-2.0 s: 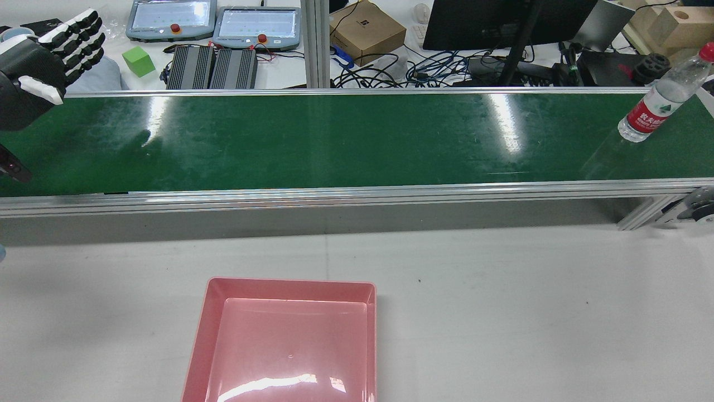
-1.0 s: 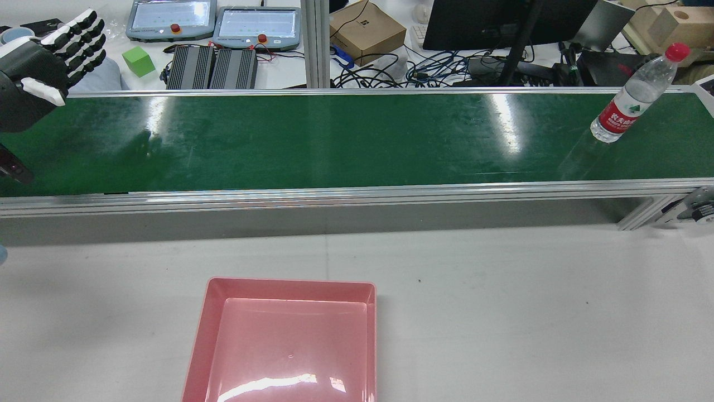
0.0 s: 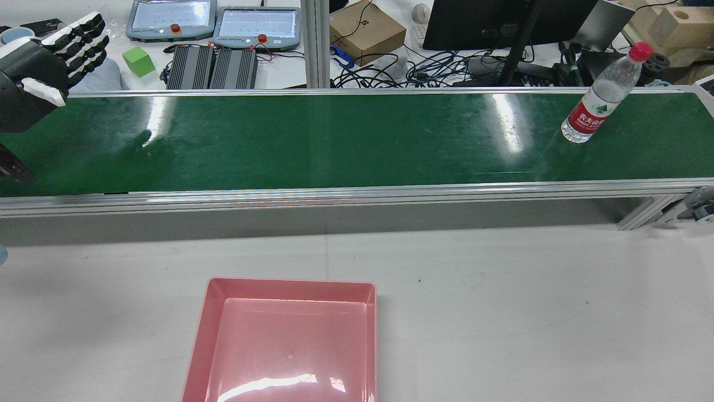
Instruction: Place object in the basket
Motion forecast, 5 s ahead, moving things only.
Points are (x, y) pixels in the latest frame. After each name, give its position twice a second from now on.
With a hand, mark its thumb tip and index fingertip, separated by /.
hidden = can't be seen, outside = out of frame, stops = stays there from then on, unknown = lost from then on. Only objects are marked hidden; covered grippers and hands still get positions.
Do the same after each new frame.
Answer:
clear water bottle with red cap and label: (605, 95) (587, 95) (571, 95) (554, 95) (537, 95) (520, 95) (503, 95) (486, 95) (469, 95) (451, 95) (434, 95)

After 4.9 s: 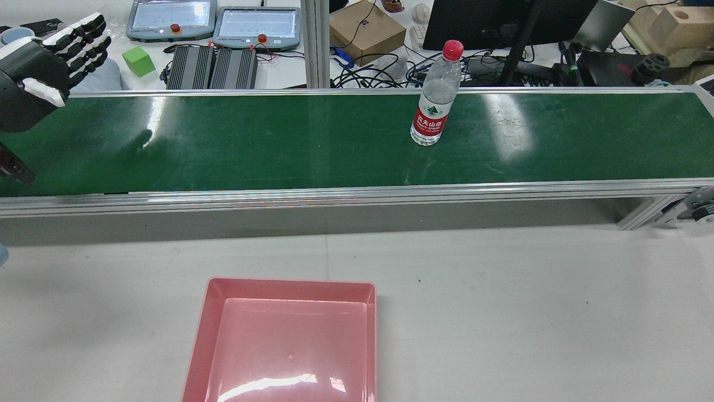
clear water bottle with red cap and label: (437, 95) (421, 95) (404, 95) (386, 95) (369, 95) (351, 95) (334, 95) (316, 95) (298, 95) (279, 95) (261, 95)
black and white robot hand: (64, 105)/(102, 15) (64, 105)/(99, 13) (64, 105)/(99, 13) (64, 106)/(101, 14) (64, 106)/(103, 16) (73, 106)/(109, 15) (150, 134)/(179, 43) (162, 118)/(185, 26) (179, 108)/(200, 13) (195, 113)/(216, 20) (211, 119)/(231, 27)

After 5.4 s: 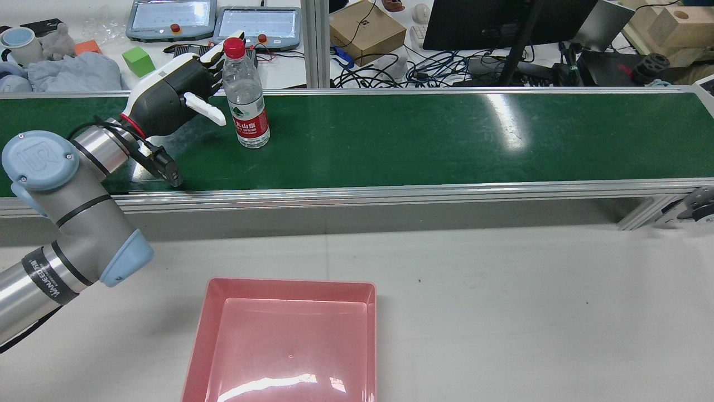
clear water bottle with red cap and label: (245, 95) (229, 95) (212, 93) (195, 81) (198, 103) (223, 171) (245, 230) (253, 258) (257, 283) (277, 301) (297, 320)
black and white robot hand: (224, 123)/(243, 32) (224, 120)/(245, 31) (217, 111)/(232, 71) (206, 93)/(214, 87) (209, 115)/(215, 107) (232, 188)/(234, 180) (253, 253)/(253, 244) (270, 283)/(285, 245) (281, 306)/(326, 213) (250, 310)/(310, 201) (220, 315)/(294, 189)

